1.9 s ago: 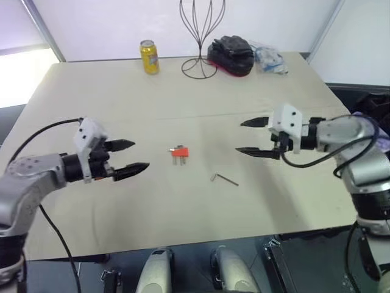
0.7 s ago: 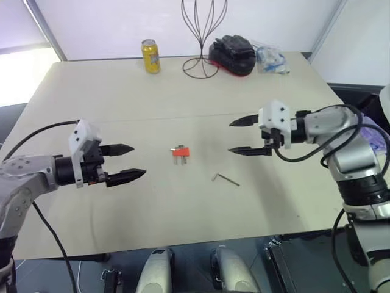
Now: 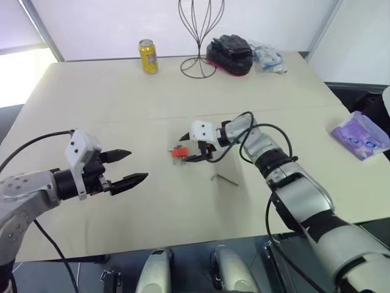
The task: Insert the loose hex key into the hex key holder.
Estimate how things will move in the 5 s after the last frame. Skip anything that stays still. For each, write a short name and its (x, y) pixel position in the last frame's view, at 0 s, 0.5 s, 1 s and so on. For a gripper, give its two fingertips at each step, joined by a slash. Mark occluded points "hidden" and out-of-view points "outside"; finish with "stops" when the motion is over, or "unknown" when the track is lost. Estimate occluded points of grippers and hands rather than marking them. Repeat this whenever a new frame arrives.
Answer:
orange hex key holder: (179, 153) (176, 154) (174, 154) (173, 154) (169, 143) (166, 126) (165, 112) (167, 113) (168, 114) (170, 114) (172, 113)
left gripper: (132, 153)/(149, 174) (131, 154)/(149, 176) (130, 157)/(148, 178) (130, 156)/(148, 178) (133, 141)/(151, 162) (144, 120)/(160, 139) (155, 107)/(171, 125) (156, 107)/(172, 125) (158, 106)/(173, 124) (163, 108)/(173, 121) (168, 111)/(172, 116)
right gripper: (179, 140)/(182, 160) (182, 140)/(183, 159) (180, 139)/(179, 158) (178, 140)/(177, 158) (175, 134)/(174, 145) (173, 116)/(174, 128) (172, 102)/(174, 115) (174, 103)/(175, 116) (175, 105)/(176, 118) (175, 104)/(177, 117) (178, 103)/(180, 117)

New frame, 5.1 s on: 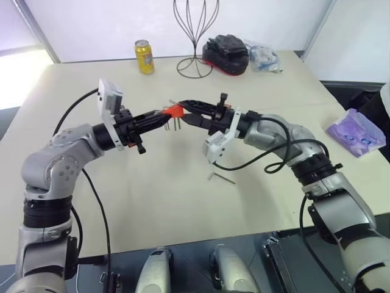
orange hex key holder: (172, 113) (172, 113) (170, 109) (166, 108) (165, 108) (165, 110) (164, 102) (175, 92) (180, 87) stops
silver L-shaped hex key: (222, 178) (222, 178) (222, 178) (222, 178) (222, 178) (225, 174) (223, 81) (194, 51) (187, 49) (186, 51) (187, 54)
left gripper: (169, 112)/(172, 115) (169, 110)/(172, 114) (166, 107)/(169, 111) (163, 107)/(166, 110) (162, 107)/(165, 111) (161, 109)/(164, 114) (161, 101)/(164, 104) (172, 92)/(175, 95) (176, 87)/(179, 90) stops
right gripper: (178, 103)/(180, 117) (177, 101)/(179, 121) (199, 101)/(198, 132) (227, 150)/(229, 178) (221, 158)/(216, 181) (216, 165)/(214, 170) (221, 66)/(218, 68) (195, 28)/(191, 31) (187, 26)/(183, 29) (186, 28)/(181, 31) (187, 32)/(183, 34)

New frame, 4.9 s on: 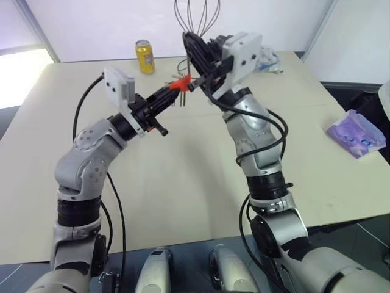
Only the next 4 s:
orange hex key holder: (180, 85) (180, 84) (181, 83) (182, 82) (182, 79) (184, 85) (197, 121) (214, 148) (214, 162)
silver L-shaped hex key: (187, 54) (187, 55) (187, 55) (190, 78) (190, 83) (191, 89) (204, 125) (221, 153) (219, 165)
left gripper: (177, 85)/(180, 89) (177, 84)/(180, 88) (178, 83)/(181, 87) (178, 81)/(181, 85) (178, 78)/(181, 82) (180, 83)/(183, 87) (193, 119)/(196, 122) (211, 147)/(213, 149) (212, 159)/(214, 162)
right gripper: (187, 32)/(183, 34) (187, 32)/(183, 35) (187, 32)/(183, 35) (197, 28)/(169, 43) (222, 63)/(200, 84) (220, 93)/(204, 114) (238, 131)/(231, 162) (248, 136)/(242, 170) (249, 135)/(243, 170)

